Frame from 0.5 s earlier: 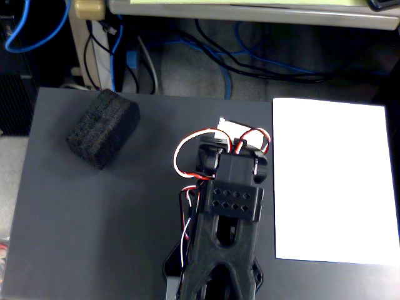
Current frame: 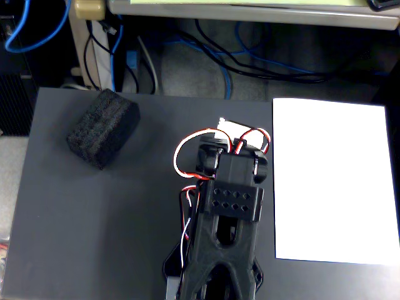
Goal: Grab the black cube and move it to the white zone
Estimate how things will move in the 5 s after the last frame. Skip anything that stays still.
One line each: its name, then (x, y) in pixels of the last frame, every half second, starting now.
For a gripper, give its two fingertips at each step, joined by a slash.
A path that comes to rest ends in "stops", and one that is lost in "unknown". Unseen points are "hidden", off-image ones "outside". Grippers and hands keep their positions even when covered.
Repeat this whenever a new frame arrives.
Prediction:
black foam block: (103, 129) (103, 129) (103, 129) (104, 129) (107, 131) (109, 132) hidden hidden hidden (333, 139) (325, 141)
robot gripper: (231, 156)/(237, 158) (176, 142)/(200, 149) (122, 127)/(162, 140) (79, 117)/(133, 134) (83, 126)/(133, 141) (87, 135)/(133, 147) (163, 132)/(198, 149) (287, 120)/(306, 148) (360, 128)/(363, 163) (334, 127)/(327, 161) (328, 128)/(323, 165)

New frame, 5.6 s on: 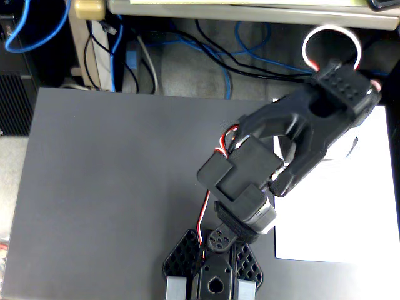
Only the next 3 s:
robot gripper: (325, 121)/(323, 167) (346, 116)/(343, 157) (299, 46)/(303, 62) (251, 39)/(259, 40) (238, 103)/(245, 104) (228, 154)/(234, 156) (227, 157)/(233, 159)

